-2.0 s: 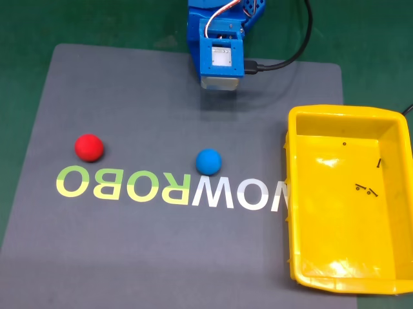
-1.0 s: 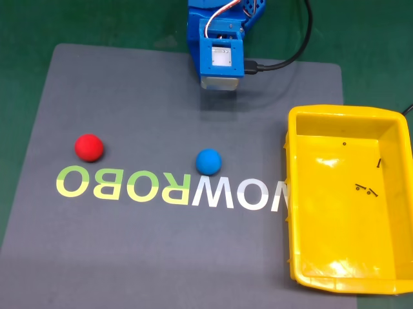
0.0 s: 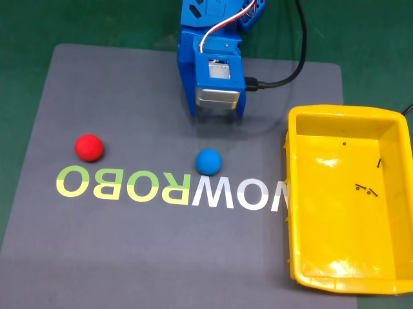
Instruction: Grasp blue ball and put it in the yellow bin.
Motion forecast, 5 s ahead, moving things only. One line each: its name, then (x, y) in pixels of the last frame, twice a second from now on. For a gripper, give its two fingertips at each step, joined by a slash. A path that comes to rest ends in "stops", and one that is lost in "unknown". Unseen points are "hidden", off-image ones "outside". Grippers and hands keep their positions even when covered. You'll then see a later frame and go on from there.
blue ball: (208, 162) (208, 162) (208, 162) (208, 162) hidden hidden hidden (257, 156) (339, 133) (346, 138) (354, 150)
blue robot gripper: (193, 116)/(240, 117) (187, 135)/(236, 136) (183, 150)/(232, 153) (185, 159)/(228, 164) (194, 166)/(227, 168) (204, 168)/(236, 169) (214, 171)/(244, 169) (243, 166)/(272, 162) (327, 149)/(354, 134) (337, 147)/(378, 126) (311, 138)/(354, 120)

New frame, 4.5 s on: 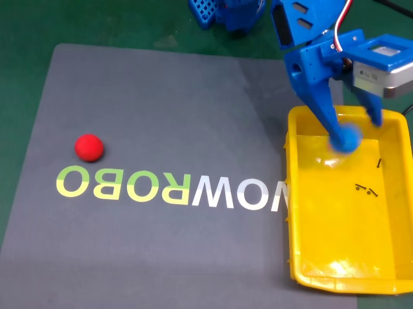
blue ball: (346, 138) (354, 150) (363, 162) (370, 172) stops
blue robot gripper: (337, 147)/(378, 126) (311, 138)/(354, 120) (284, 129)/(330, 114) (255, 120)/(298, 108) (216, 109)/(237, 104) (192, 98)/(201, 98) (194, 87)/(202, 88) (195, 77)/(204, 78) stops

